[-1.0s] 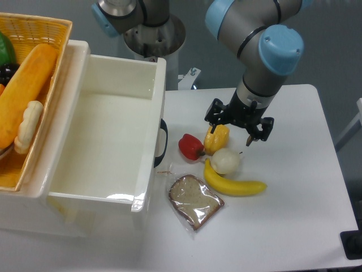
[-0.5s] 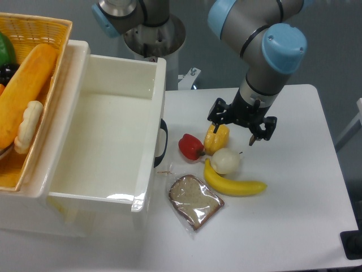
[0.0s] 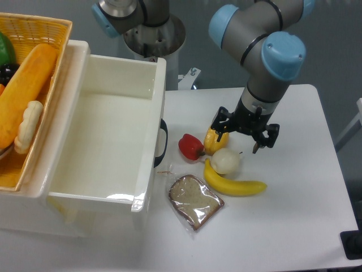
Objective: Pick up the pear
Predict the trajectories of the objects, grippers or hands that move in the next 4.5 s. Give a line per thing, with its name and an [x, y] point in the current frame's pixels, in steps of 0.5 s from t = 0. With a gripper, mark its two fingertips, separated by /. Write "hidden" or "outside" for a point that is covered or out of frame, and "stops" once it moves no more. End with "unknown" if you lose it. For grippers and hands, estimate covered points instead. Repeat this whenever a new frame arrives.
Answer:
pale white pear: [226, 161] [226, 161] [226, 161] [226, 161] [226, 161] [228, 162] [230, 164] [233, 162] [233, 150] [228, 140]
gripper: [255, 151]/[222, 141] [247, 158]/[216, 147] [241, 161]/[213, 148] [241, 164]/[214, 150] [240, 166]/[214, 152] [241, 166]/[216, 152] [234, 164]/[223, 158] [240, 163]/[232, 159] [240, 149]/[232, 144] [232, 136]/[224, 130]

